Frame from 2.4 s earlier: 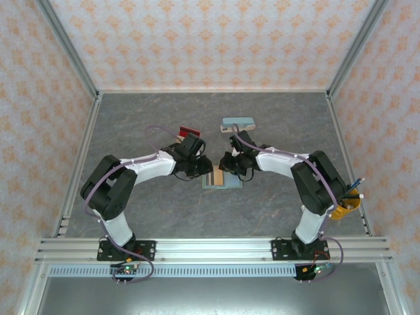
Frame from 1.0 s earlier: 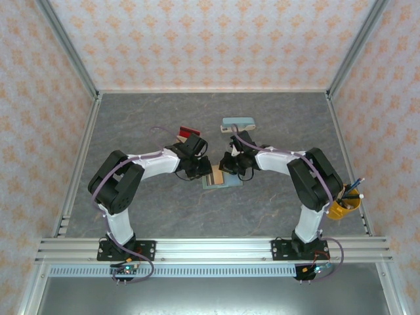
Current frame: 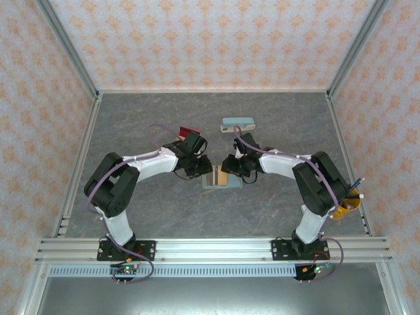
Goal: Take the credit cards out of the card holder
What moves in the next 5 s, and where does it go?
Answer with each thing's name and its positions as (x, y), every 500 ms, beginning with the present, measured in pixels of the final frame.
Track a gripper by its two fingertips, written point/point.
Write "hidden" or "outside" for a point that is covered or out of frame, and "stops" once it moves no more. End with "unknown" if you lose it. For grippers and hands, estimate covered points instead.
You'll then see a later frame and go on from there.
gold credit card: (220, 175) (220, 175) (220, 175) (225, 171) (224, 159) (215, 151) (203, 148) (191, 144) hidden hidden hidden
robot's left gripper: (207, 172)/(210, 171) (212, 175)/(214, 175) (212, 176)/(214, 175) (211, 175)/(216, 174) (203, 157)/(213, 153) (210, 144)/(216, 139) (212, 140)/(213, 139) (197, 146)/(197, 145) (174, 136)/(175, 136) (184, 136)/(185, 135) (182, 138)/(182, 137)
robot's right gripper: (224, 170)/(229, 171) (224, 171)/(227, 173) (223, 172)/(226, 174) (228, 168)/(228, 168) (229, 155)/(229, 155) (222, 140)/(222, 140) (220, 137)/(220, 137) (224, 139)/(238, 146) (240, 143)/(261, 148) (245, 146)/(267, 150) (245, 146)/(267, 150)

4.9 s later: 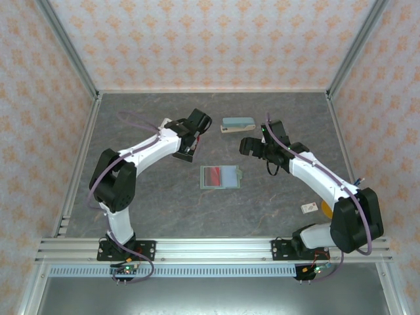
robot's left gripper: (183, 137)/(183, 137) (182, 141)/(182, 140) (183, 141)/(184, 140) (184, 141)/(185, 138) (185, 140)/(189, 135) (164, 143)/(178, 131) (146, 160)/(167, 147) (151, 164)/(172, 153) (164, 167)/(184, 157) (191, 173)/(201, 169) (204, 175)/(210, 173)
robot's right gripper: (245, 146)/(267, 150) (245, 146)/(267, 150) (245, 147)/(267, 151) (245, 147)/(267, 151) (245, 147)/(267, 151) (235, 153)/(253, 155) (218, 167)/(229, 169) (214, 166)/(224, 167) (215, 174)/(224, 173) stops

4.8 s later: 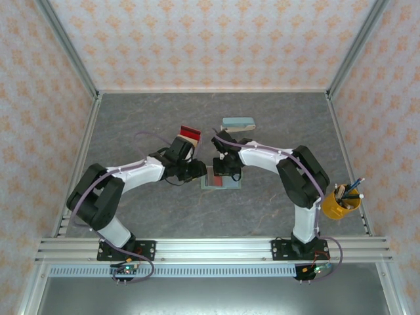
green card holder: (221, 178) (221, 178) (221, 178) (221, 178) (222, 177) (222, 176) (224, 176) (225, 175) (232, 176) (239, 176) (241, 177)
red credit card: (215, 177) (215, 177) (215, 177) (216, 177) (217, 176) (219, 176) (221, 176) (222, 175) (228, 175) (234, 174) (236, 174)
robot's left gripper: (200, 175)/(206, 173) (206, 176)/(211, 174) (207, 176)/(213, 174) (209, 177)/(214, 175) (210, 177)/(214, 175) (210, 175)/(214, 172) (213, 172)/(217, 170) (217, 172)/(221, 169) (226, 169)/(230, 167) (237, 167)/(241, 165) (236, 174)/(240, 171)
robot's right gripper: (218, 173)/(223, 173) (218, 173)/(223, 173) (219, 173)/(223, 173) (219, 173)/(223, 173) (219, 172)/(223, 173) (219, 171)/(222, 172) (219, 169)/(222, 171) (223, 167)/(227, 169) (235, 154)/(241, 157) (249, 157)/(255, 159) (253, 162)/(259, 166)

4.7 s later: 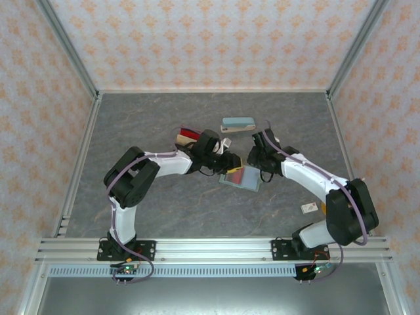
green card holder: (241, 177) (241, 177) (241, 177) (241, 177) (241, 177) (241, 176) (240, 176) (231, 175) (215, 175) stops
red credit card: (236, 174) (236, 174) (236, 174) (236, 174) (236, 174) (235, 174) (235, 174) (227, 173) (213, 174) (217, 175) (220, 175)
robot's left gripper: (239, 169)/(243, 166) (227, 173)/(233, 171) (223, 172)/(229, 169) (224, 171)/(229, 169) (225, 171)/(231, 169) (225, 176)/(231, 175) (228, 177)/(234, 176) (227, 176)/(227, 176) (206, 178)/(213, 176) (221, 174)/(228, 172) (209, 168)/(215, 166)
robot's right gripper: (253, 158)/(258, 161) (247, 165)/(254, 168) (238, 172)/(243, 174) (241, 173)/(243, 174) (241, 173)/(243, 174) (241, 173)/(243, 174) (240, 173)/(242, 173) (236, 169)/(241, 171) (235, 157)/(243, 161) (239, 157)/(247, 160) (236, 161)/(241, 163)

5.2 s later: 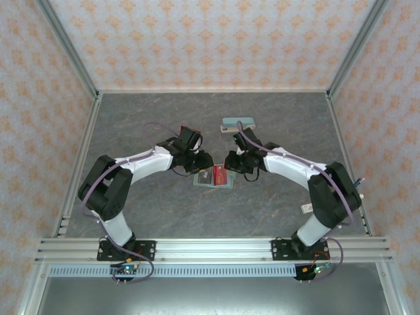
red credit card: (220, 175) (220, 175) (220, 175) (220, 174) (213, 168) (203, 156) (200, 144) (197, 134) (196, 134) (195, 134) (195, 130)
robot's left gripper: (206, 168)/(212, 165) (210, 172)/(214, 169) (213, 172)/(218, 169) (215, 170)/(217, 169) (210, 167)/(210, 167) (196, 148)/(197, 148) (194, 135)/(194, 134) (191, 131)/(192, 130) (190, 132)/(191, 131) (189, 133)/(189, 132) (160, 158)/(175, 143)
robot's right gripper: (227, 166)/(232, 167) (225, 172)/(228, 173) (225, 172)/(228, 173) (225, 172)/(228, 172) (225, 171)/(228, 172) (216, 149)/(226, 154) (203, 132)/(209, 140) (205, 134)/(206, 137) (202, 136)/(205, 141) (202, 140)/(203, 141) (206, 132)/(206, 132)

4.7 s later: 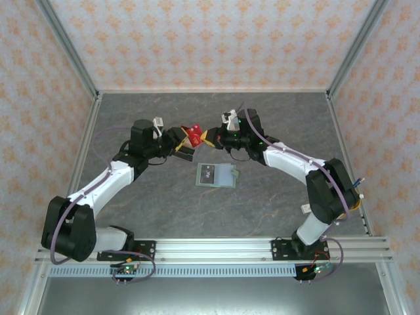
red credit card: (194, 135) (195, 126) (190, 126) (189, 130) (190, 133) stops
robot's left gripper: (183, 140)/(187, 134) (151, 163)/(168, 149) (146, 172)/(166, 159) (148, 173)/(167, 161) (150, 172)/(169, 159) (163, 170)/(183, 161) (180, 171)/(200, 164) (191, 170)/(201, 166) (196, 170)/(201, 168) (197, 172)/(199, 171) (197, 172)/(199, 171)
robot's right gripper: (203, 138)/(203, 138) (204, 128)/(204, 128) (194, 128)/(194, 128) (195, 131)/(195, 131) (195, 130)/(199, 125) (216, 149)/(227, 150) (214, 165)/(220, 167) (214, 171)/(217, 172) (214, 171)/(216, 172) stops

